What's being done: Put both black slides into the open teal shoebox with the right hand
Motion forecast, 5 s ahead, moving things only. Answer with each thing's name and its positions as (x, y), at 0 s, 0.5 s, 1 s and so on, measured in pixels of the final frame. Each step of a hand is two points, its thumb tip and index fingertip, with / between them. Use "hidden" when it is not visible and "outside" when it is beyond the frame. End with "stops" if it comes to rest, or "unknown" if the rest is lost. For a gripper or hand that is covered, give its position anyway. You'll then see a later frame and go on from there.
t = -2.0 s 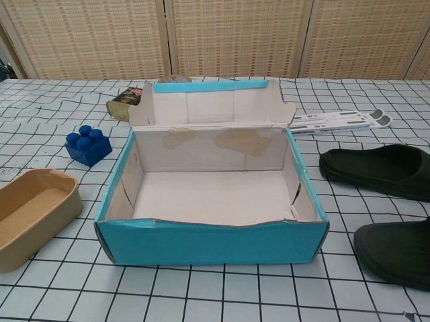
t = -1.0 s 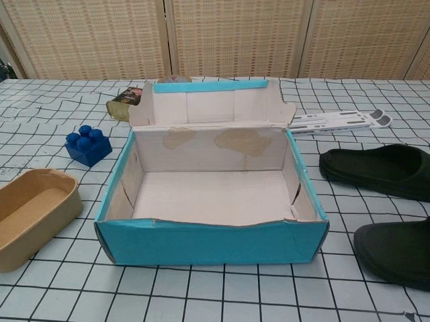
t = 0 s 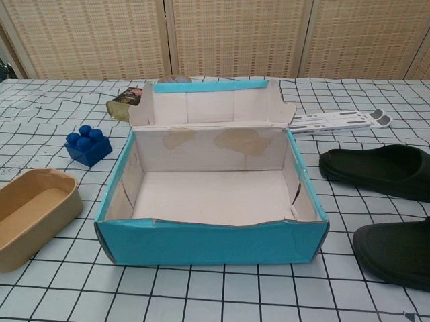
black slide sandal: (404, 254) (404, 254) (404, 254) (404, 254) (404, 254) (403, 251) (404, 220) (398, 172) (335, 147) (222, 156) (211, 183)
right robot hand: outside outside outside outside outside outside outside outside outside (275, 184)/(239, 113) (259, 209)/(222, 143)

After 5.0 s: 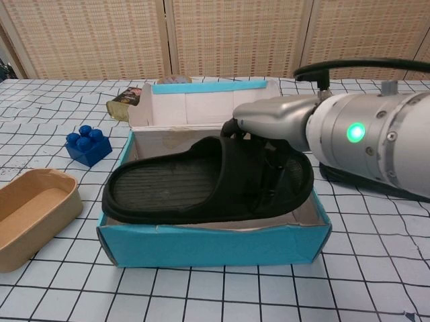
black slide sandal: (211, 183) (241, 211) (234, 214) (227, 211) stops
black slide sandal: (386, 172) (386, 172) (386, 172) (386, 172) (386, 172) (386, 172) (386, 172) (386, 172) (386, 175) (393, 149) (378, 105)
teal shoebox: (212, 184) (226, 191) (226, 191) (221, 189) stops
right robot hand: (259, 209)/(222, 143) (281, 230)/(241, 178) (277, 231)/(239, 186) (277, 220)/(225, 160) (290, 176)/(251, 97) (410, 149)/(372, 74) (421, 175)/(383, 110) (420, 191)/(381, 139) (410, 199)/(384, 154) (414, 172)/(395, 125) (404, 137)/(378, 70)

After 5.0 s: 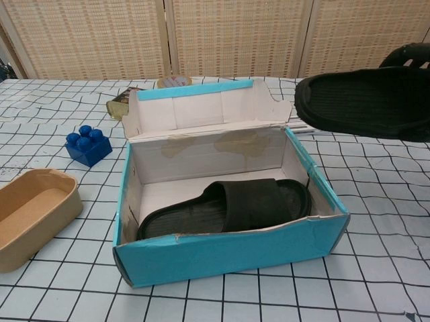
black slide sandal: (226, 211) (226, 211) (226, 211) (228, 212) (235, 214) (246, 212) (248, 216) (255, 217) (258, 214) (258, 214) (269, 231)
black slide sandal: (378, 105) (269, 102) (204, 111) (208, 147) (216, 159) (228, 163) (231, 175) (237, 177) (240, 171) (240, 170) (246, 186)
teal shoebox: (220, 189) (220, 189) (220, 189) (225, 188) (233, 189) (245, 187) (246, 189) (251, 188) (253, 186) (253, 186) (263, 198)
right robot hand: (404, 137)/(378, 70) (298, 140)/(269, 62) (230, 146)/(204, 75) (232, 177)/(202, 114) (240, 187)/(208, 126) (249, 189)/(217, 130) (254, 200)/(219, 142) (260, 202)/(224, 140) (260, 192)/(226, 115) (244, 181)/(223, 127) (238, 178)/(231, 162)

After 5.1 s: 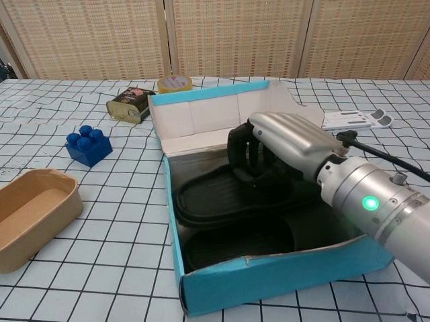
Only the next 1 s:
black slide sandal: (272, 236) (296, 237) (300, 237)
black slide sandal: (249, 192) (270, 194) (277, 185)
teal shoebox: (267, 201) (280, 201) (282, 202)
right robot hand: (239, 178)/(234, 168) (249, 176)/(247, 168) (265, 121)/(252, 103)

